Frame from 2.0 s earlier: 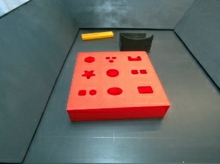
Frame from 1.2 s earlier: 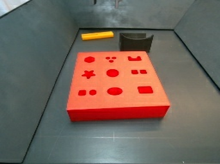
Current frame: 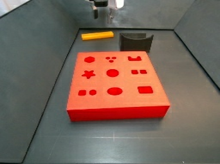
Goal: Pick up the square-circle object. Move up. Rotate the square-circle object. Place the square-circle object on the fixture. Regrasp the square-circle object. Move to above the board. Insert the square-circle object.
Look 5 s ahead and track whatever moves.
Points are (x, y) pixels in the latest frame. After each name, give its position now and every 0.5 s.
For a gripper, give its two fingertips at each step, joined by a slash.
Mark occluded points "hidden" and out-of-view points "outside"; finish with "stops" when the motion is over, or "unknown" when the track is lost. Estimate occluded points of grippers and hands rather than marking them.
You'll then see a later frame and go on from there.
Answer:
yellow square-circle peg: (98, 36) (98, 36) (98, 36) (98, 36) (98, 36) (98, 35) (98, 35) (98, 34) (97, 33) (94, 27) (88, 20)
gripper: (110, 24)/(98, 19) (115, 30)/(105, 25) (112, 34)/(106, 28) (110, 38)/(106, 31) (109, 37)/(107, 30) (108, 40)/(106, 33) (108, 38)/(107, 34) (108, 38)/(107, 34) (108, 35)/(107, 31) (106, 28)/(105, 25) (100, 22)/(99, 19)

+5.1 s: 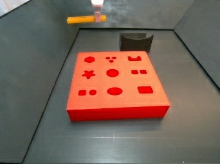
yellow square-circle peg: (87, 19) (88, 19) (90, 18) (93, 18) (96, 17) (98, 19) (98, 23) (98, 30) (98, 35) (99, 37) (98, 37)
gripper: (99, 22)/(99, 19) (98, 23)/(100, 20) (96, 22)/(102, 20) (95, 22)/(103, 21) (95, 22)/(103, 21) (95, 21)/(103, 21) (94, 28)/(103, 28) (95, 35)/(103, 36) (95, 40)/(103, 40) (95, 41)/(103, 42) (90, 36)/(109, 36)

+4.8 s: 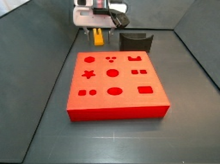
gripper: (91, 40)/(109, 40) (90, 30)/(109, 30) (89, 20)/(109, 20) (90, 24)/(108, 22) (92, 25)/(105, 21) (94, 26)/(103, 20) (98, 27)/(100, 20) (101, 27)/(96, 20) (104, 26)/(93, 20) (107, 25)/(91, 21) (108, 24)/(89, 22)

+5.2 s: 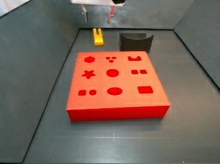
yellow square-circle peg: (98, 37) (98, 37) (98, 37) (98, 37) (99, 35) (98, 26) (98, 16) (97, 5) (100, 1) (114, 3) (125, 4)
gripper: (108, 24)/(89, 22) (108, 28)/(89, 27) (108, 37)/(89, 35) (108, 42)/(90, 40) (103, 40)/(95, 39) (103, 30)/(95, 30) (104, 20)/(95, 20) (103, 8)/(94, 8) (107, 1)/(97, 1) (120, 5)/(109, 6) (132, 6)/(121, 7)

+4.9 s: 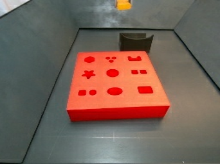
yellow square-circle peg: (123, 4) (131, 4) (137, 6) (137, 10) (137, 12) (135, 24) (134, 38) stops
gripper: (130, 6)/(119, 7) (139, 7)/(127, 8) (146, 7)/(134, 8) (147, 7)/(136, 7) (147, 7)/(136, 6) (145, 21)/(134, 21) (143, 35)/(133, 35) (152, 27)/(128, 26) (155, 8)/(130, 7) (144, 7)/(119, 5) (130, 6)/(104, 5)

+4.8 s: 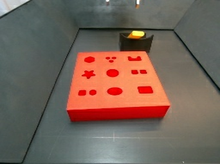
gripper: (136, 7)/(110, 5) (120, 20)/(95, 18) (117, 37)/(96, 31) (115, 39)/(100, 29) (113, 40)/(104, 27) (111, 41)/(108, 24) (113, 41)/(113, 23) (122, 41)/(122, 23) (130, 41)/(129, 23) (135, 41)/(135, 23) (139, 41)/(138, 23)

